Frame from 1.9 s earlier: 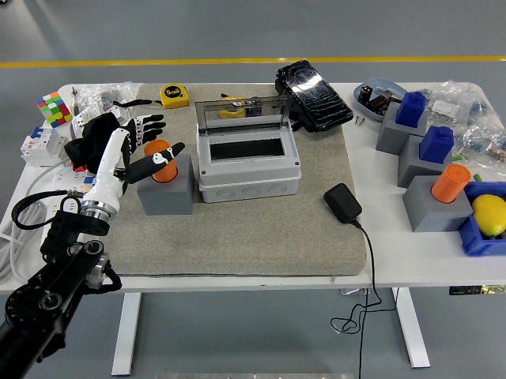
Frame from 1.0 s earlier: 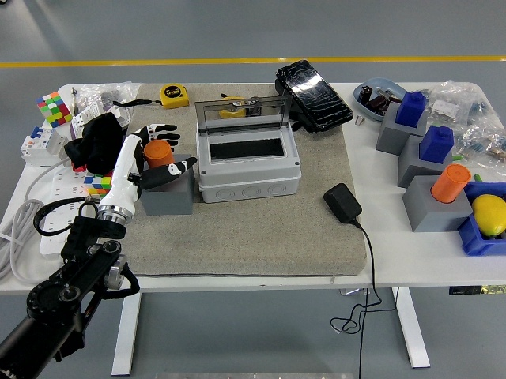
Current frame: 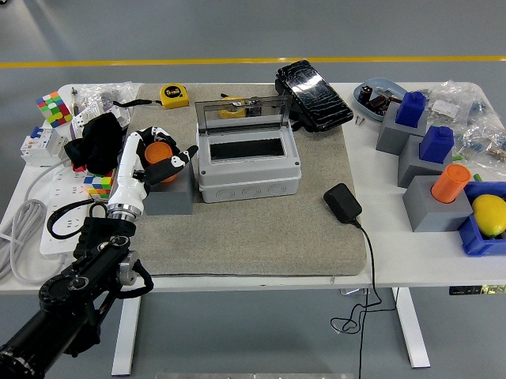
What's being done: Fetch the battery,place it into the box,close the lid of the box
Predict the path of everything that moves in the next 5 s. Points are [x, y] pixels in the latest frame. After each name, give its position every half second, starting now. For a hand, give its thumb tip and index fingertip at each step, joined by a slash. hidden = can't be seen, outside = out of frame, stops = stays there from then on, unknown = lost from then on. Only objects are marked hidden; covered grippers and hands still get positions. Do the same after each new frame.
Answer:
orange cylindrical battery: [161, 162] [165, 162] [200, 141] [246, 143] [250, 138] [247, 141] [238, 147] hidden [232, 149] stops
black and white robot hand: [196, 148]/[176, 143] [195, 137]/[179, 143] [240, 132]/[219, 122] [284, 154]/[273, 127] [283, 154]/[279, 122] [278, 161]/[279, 122] [279, 163]/[286, 121] [294, 165]/[298, 117] [274, 165]/[267, 117] [237, 169]/[225, 132] [240, 177]/[230, 143]
human hand on the left: outside outside outside [25, 35]/[22, 44] [80, 52]/[80, 62] [108, 36]/[104, 42] [108, 45]/[104, 50] [110, 53]/[105, 60] [113, 55]/[109, 64] stops
human hand on the right: outside outside outside outside [219, 23]/[233, 33] [251, 88]/[273, 99] [266, 106]/[288, 122] [274, 114]/[295, 134] stops

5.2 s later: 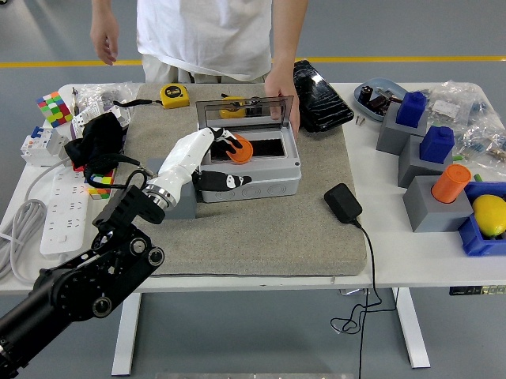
orange cylindrical battery: [239, 149] [251, 145] [232, 150] [229, 157] stops
transparent hinged box lid: [244, 115] [244, 115] [244, 115] [244, 115] [244, 115] [244, 118] [246, 133] [246, 143] stops
black and white robot hand: [251, 179]/[240, 145] [323, 185]/[314, 144] [299, 153]/[288, 116] [274, 125]/[261, 80] [266, 133]/[254, 89] [261, 145]/[251, 101] [270, 171]/[263, 126] [271, 178]/[262, 133] [238, 153]/[222, 110] [178, 117]/[154, 82] [146, 106]/[120, 78]
human hand on the left: [115, 55]/[111, 64] [115, 55]/[111, 64] [125, 45]/[121, 52] [135, 38]/[132, 45] [133, 43]/[129, 51] [129, 53]/[125, 62] [128, 52]/[125, 60] [115, 34]/[110, 37] [101, 17]/[96, 17] outside outside
human hand on the right: [274, 117]/[296, 135] [274, 117]/[295, 134] [274, 117]/[295, 135] [275, 117]/[295, 136] [275, 116]/[296, 138] [276, 117]/[295, 139] [277, 117]/[296, 139] [268, 107]/[290, 125] [261, 97]/[284, 110] outside outside

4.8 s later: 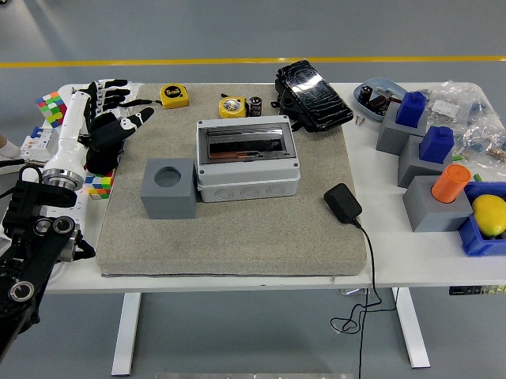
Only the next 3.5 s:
black and white robot hand: [153, 111]/[127, 81] [135, 99]/[108, 72] [130, 104]/[104, 79] [128, 126]/[102, 101] [122, 141]/[98, 117] [124, 144]/[96, 123] [128, 143]/[99, 122] [130, 143]/[101, 121]

